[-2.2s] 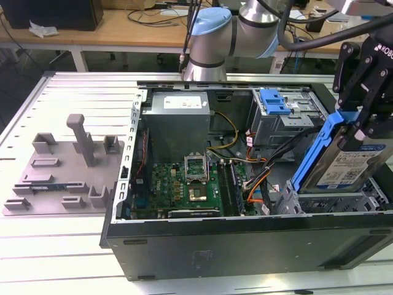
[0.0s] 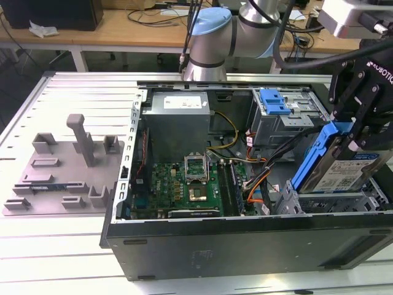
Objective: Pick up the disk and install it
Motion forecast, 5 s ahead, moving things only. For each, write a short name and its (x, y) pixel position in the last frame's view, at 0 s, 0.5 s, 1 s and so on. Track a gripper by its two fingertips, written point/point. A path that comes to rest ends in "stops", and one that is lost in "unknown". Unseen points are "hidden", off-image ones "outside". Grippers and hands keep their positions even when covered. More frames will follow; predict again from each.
hard drive in blue caddy: (340, 163) (334, 174) (327, 184) (321, 195) stops
gripper: (335, 134)/(344, 148) (333, 138)/(342, 152) (332, 141)/(341, 155) (331, 139)/(342, 157) (331, 139)/(342, 157) (330, 139)/(342, 157) (330, 139)/(342, 157) (329, 138)/(340, 155) (327, 135)/(337, 153) (321, 128)/(331, 144) (314, 118)/(324, 132)

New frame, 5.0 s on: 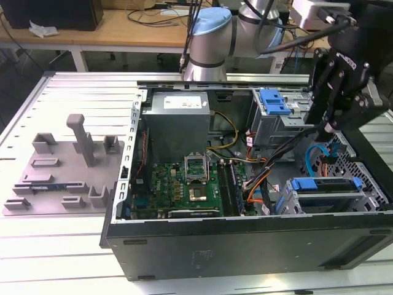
gripper: (314, 118)/(324, 132) (318, 115)/(327, 129) (331, 115)/(340, 129) (332, 115)/(340, 129) (336, 115)/(343, 129) (345, 116)/(352, 129) (347, 117)/(354, 130) (345, 115)/(351, 128) (344, 115)/(351, 127) (345, 116)/(352, 128) (342, 114)/(349, 125)

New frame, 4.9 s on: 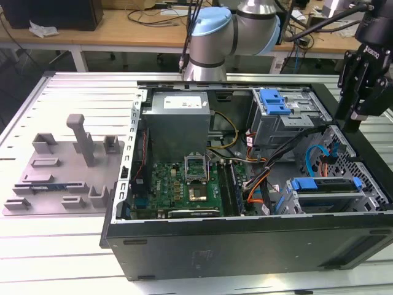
gripper: (342, 114)/(350, 125) (341, 116)/(349, 126) (343, 119)/(351, 128) (347, 123)/(356, 131) (343, 129)/(353, 137) (341, 130)/(351, 138) (339, 133)/(346, 139) (340, 135)/(347, 141) stops

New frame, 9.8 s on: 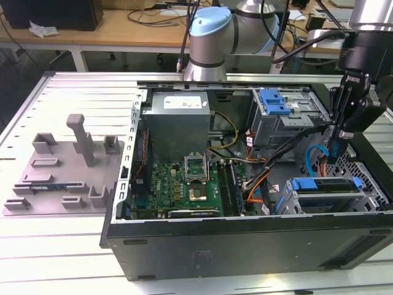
black SATA power connector: (328, 160) (329, 159) (331, 160) (332, 161) (333, 162) (334, 164) (335, 165) (336, 166) (337, 168) stops
gripper: (338, 143)/(340, 144) (342, 146)/(344, 147) (345, 148)/(346, 149) (345, 151)/(347, 153) (346, 153)/(348, 155) (345, 154)/(347, 156) (344, 154)/(346, 157) (345, 156)/(346, 158) (344, 160)/(346, 163) stops

